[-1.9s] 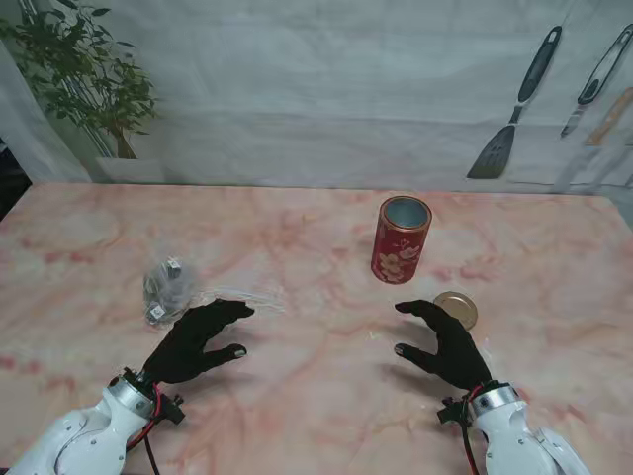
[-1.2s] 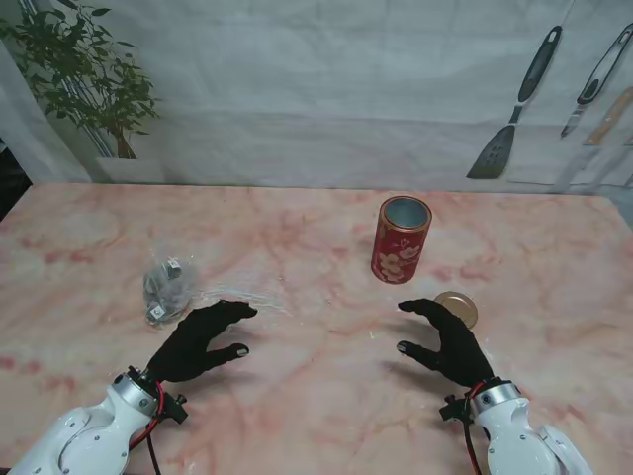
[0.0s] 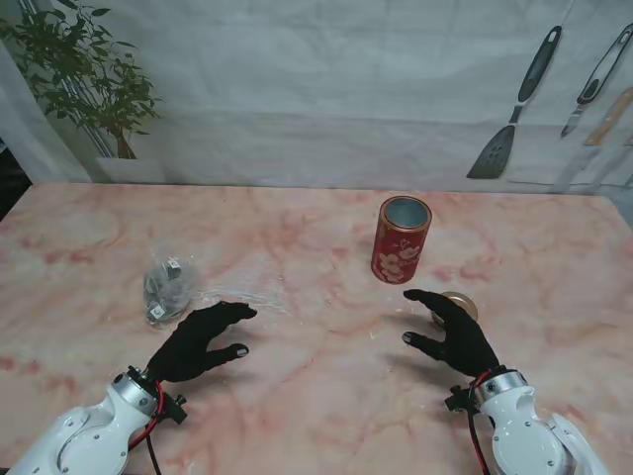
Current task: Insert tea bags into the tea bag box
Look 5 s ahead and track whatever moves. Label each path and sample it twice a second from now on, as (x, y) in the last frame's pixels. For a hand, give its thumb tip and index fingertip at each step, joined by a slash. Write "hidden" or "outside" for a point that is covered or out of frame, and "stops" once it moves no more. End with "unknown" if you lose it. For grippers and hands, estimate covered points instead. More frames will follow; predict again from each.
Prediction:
red floral tea canister: (401, 239) (401, 239) (401, 239) (401, 239) (401, 239) (400, 239) (399, 239) (399, 239) (399, 234) (392, 226) (367, 220)
right hand: (405, 337)/(405, 294) (419, 309)/(421, 261) (429, 276)/(431, 228) (435, 258)/(433, 211) (431, 248)/(425, 204) (426, 243)/(417, 204) (425, 241)/(417, 213) (424, 239)/(417, 222) (423, 235)/(416, 220) (416, 224)/(408, 211) (392, 219)/(383, 207)

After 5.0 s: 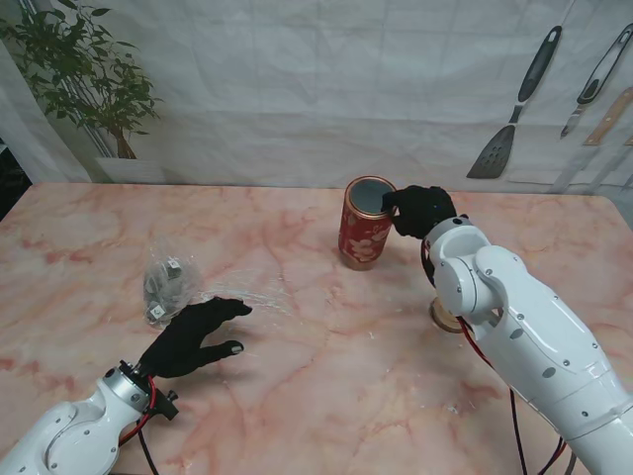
red floral tea canister: (367, 220) (343, 219) (336, 221) (332, 224) (331, 230) (332, 233) stops
left hand: (241, 348)/(250, 310) (240, 349)/(249, 310) (240, 349)/(249, 310) (239, 348)/(249, 310) (239, 348)/(249, 310) (239, 348)/(249, 310) (239, 348)/(249, 310) (239, 348)/(249, 309) (239, 344)/(246, 305) (236, 331)/(237, 292) (220, 300)/(211, 262)
right hand: (392, 219)/(383, 207) (368, 217)/(359, 206) (360, 217)/(351, 206) (355, 219)/(347, 208) (354, 224)/(346, 212) (353, 224)/(345, 201) (366, 229)/(359, 198) (390, 251)/(387, 215) (407, 284)/(405, 243) (413, 307)/(412, 266) (416, 316)/(417, 276)

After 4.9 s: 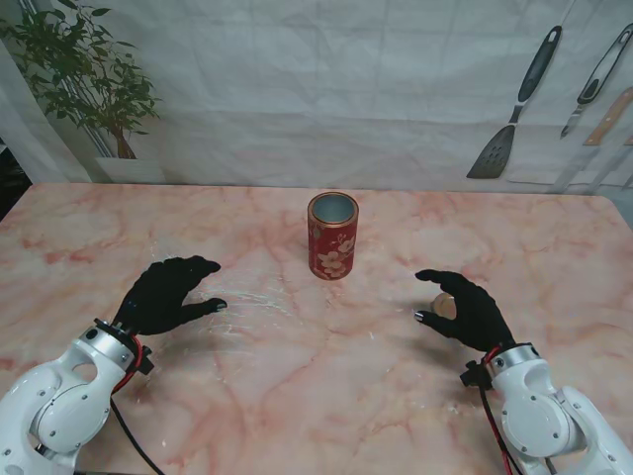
clear plastic bag of tea bags: hidden hidden (169, 287) (169, 287) (170, 286) (171, 284) (172, 283) (173, 283) (175, 283) (193, 283) (220, 287)
small tea bag: hidden hidden (173, 271) (173, 271) (174, 271) (175, 269) (176, 269) (177, 269) (179, 271) (196, 269) (227, 272)
left hand: (225, 305)/(219, 267) (203, 279)/(181, 242) (184, 261)/(151, 225) (185, 266)/(152, 236) (179, 262)/(155, 237) (168, 258)/(157, 234) (167, 255)/(163, 235) (176, 254)/(173, 242) (183, 251)/(171, 246) (189, 242)/(178, 242) (220, 240)/(207, 240)
right hand: (416, 316)/(416, 275) (416, 318)/(418, 278) (416, 321)/(418, 282) (415, 324)/(416, 285) (414, 326)/(415, 287) (413, 328)/(415, 289) (412, 329)/(414, 290) (412, 330)/(413, 291) (414, 328)/(416, 291) (410, 328)/(410, 293) (391, 316)/(381, 291)

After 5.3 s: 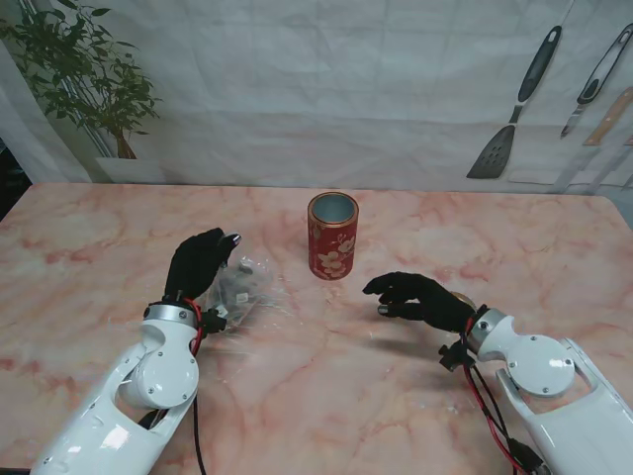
clear plastic bag of tea bags: (235, 289) (268, 300) (294, 310) (311, 321) (317, 327) (319, 326) (318, 324) (321, 326) (324, 323) (327, 315) (327, 305)
small tea bag: (244, 273) (280, 283) (305, 292) (319, 299) (325, 308) (328, 310) (329, 309) (331, 310) (334, 308) (336, 301) (340, 290)
left hand: (237, 238)/(224, 238) (270, 246)/(256, 244) (296, 260)/(282, 256) (318, 272)/(304, 266) (331, 278)/(317, 272) (336, 277)/(323, 271) (343, 275)/(329, 268) (348, 279)/(334, 272) (344, 278)/(331, 271) (333, 271)/(321, 264) (322, 265)/(309, 260)
right hand: (380, 310)/(364, 290) (354, 306)/(336, 291) (348, 302)/(332, 292) (342, 302)/(332, 297) (339, 309)/(333, 308) (341, 315)/(334, 310) (345, 320)/(336, 307) (345, 315)/(335, 306) (346, 311)/(338, 303) (344, 303)/(342, 296) (350, 285)/(349, 278)

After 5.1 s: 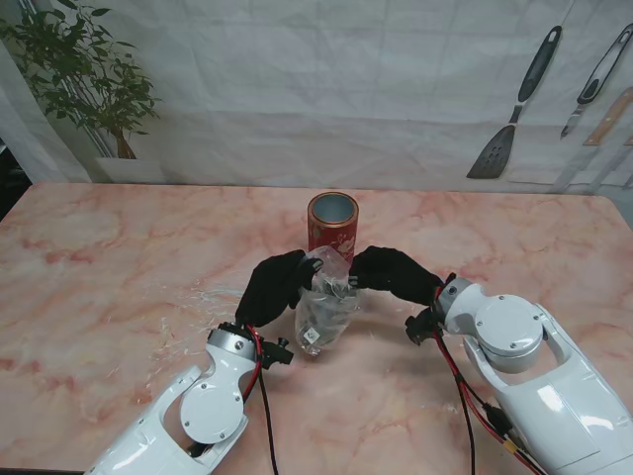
clear plastic bag of tea bags: (326, 303) (303, 310) (285, 315) stops
small tea bag: (341, 288) (353, 267) (366, 235) (359, 203) (350, 191) (340, 197) (336, 202) (336, 205) hidden hidden hidden
left hand: (319, 264)/(307, 259) (305, 261)/(292, 257) (283, 261)/(269, 259) stops
right hand: (351, 281)/(350, 274) (359, 260)/(359, 253) (373, 229)/(375, 221) (367, 197)/(370, 188) (358, 185)/(361, 177) (346, 192)/(350, 184) (340, 196)/(345, 189) (337, 197)/(343, 195) (332, 192)/(341, 201) (333, 189)/(343, 199) (346, 203)/(350, 212)

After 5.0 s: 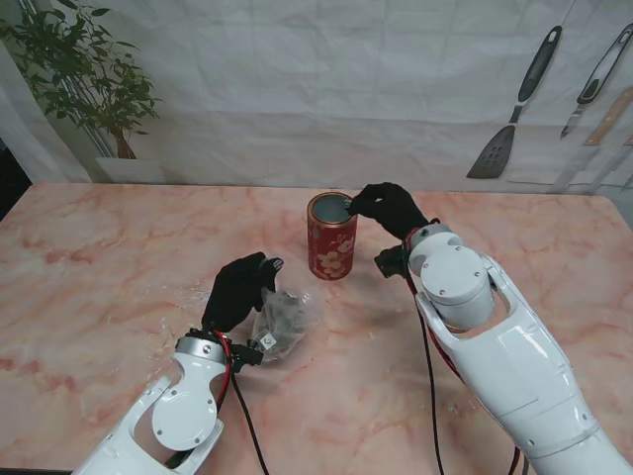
clear plastic bag of tea bags: (282, 319) (284, 318) (293, 317) (305, 315) (314, 313) (315, 315) (315, 320) stops
left hand: (281, 262)/(267, 260) (283, 262)/(269, 260) (291, 262)/(277, 259) (304, 262)/(290, 258) (318, 263)/(304, 258) (325, 265)/(311, 260) (331, 269)/(317, 264) (337, 274)/(323, 269) stops
right hand: (346, 203)/(350, 212) (339, 231)/(343, 238) (331, 257)/(334, 263) (325, 276)/(327, 283) (325, 285)/(326, 291) (326, 288)/(325, 294) (320, 289)/(319, 296) (315, 290)/(314, 298) (312, 291)/(311, 299) (316, 290)/(315, 298) (318, 288)/(316, 296)

